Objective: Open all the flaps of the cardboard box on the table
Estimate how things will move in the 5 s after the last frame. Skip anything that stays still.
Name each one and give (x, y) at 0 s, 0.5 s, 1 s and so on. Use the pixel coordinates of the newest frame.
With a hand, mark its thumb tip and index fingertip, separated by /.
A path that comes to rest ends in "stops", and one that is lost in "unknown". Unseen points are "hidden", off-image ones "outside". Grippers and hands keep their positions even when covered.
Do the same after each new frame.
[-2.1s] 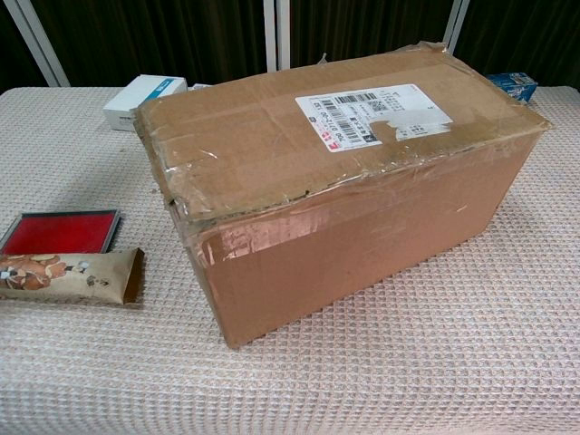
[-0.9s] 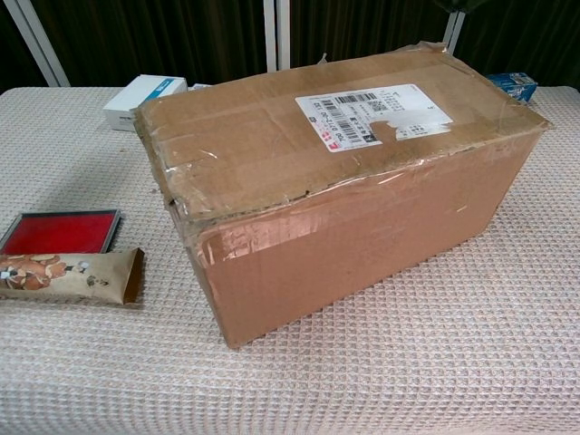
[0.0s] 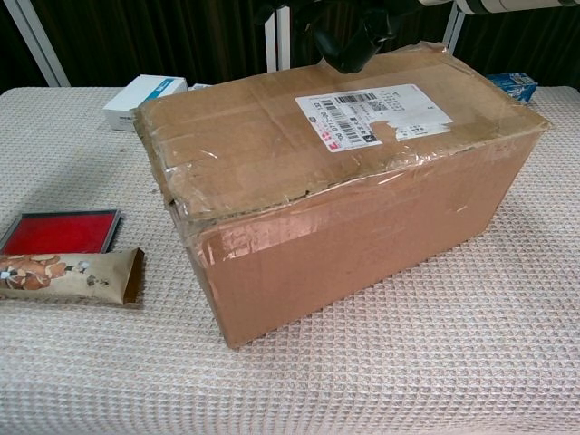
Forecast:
left robot hand: outside outside outside outside outside (76, 62)/(111, 14) (269, 30)/(288, 6) (356, 121)/(381, 24) (371, 135)/(399, 27) (373, 146)/(406, 38) (354, 127)/(415, 22)

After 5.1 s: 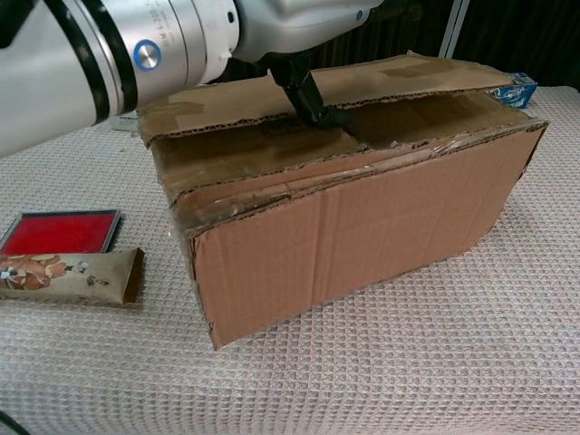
brown cardboard box: (330, 177) (330, 177) (331, 179) (331, 179) (331, 179) (324, 180) (314, 183) stops
left robot hand: (347, 119)/(418, 15) (310, 39)/(372, 0) outside outside (364, 78)/(395, 53) (351, 99)/(386, 68) (329, 134)/(370, 93) outside outside outside outside

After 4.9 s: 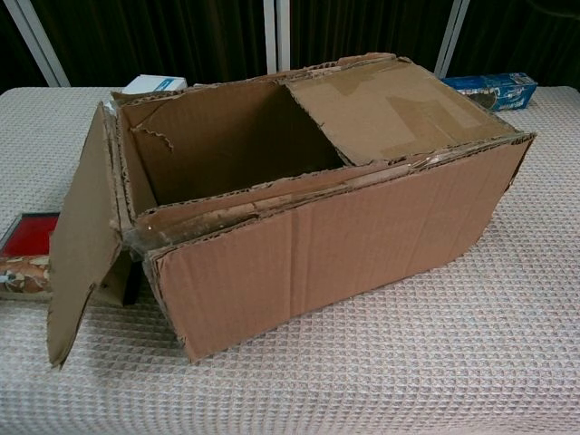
brown cardboard box: (310, 184) (310, 184) (310, 184) (310, 184) (310, 184) (314, 182) (325, 177) (333, 173) (340, 168) stops
right robot hand: (532, 3)/(489, 0) (345, 139)/(225, 86) (343, 160)/(223, 73) (340, 146)/(226, 59) (350, 162)/(244, 93) (356, 146)/(251, 76) (377, 103)/(278, 33) (425, 45)/(351, 0) (469, 10)/(408, 0) outside outside

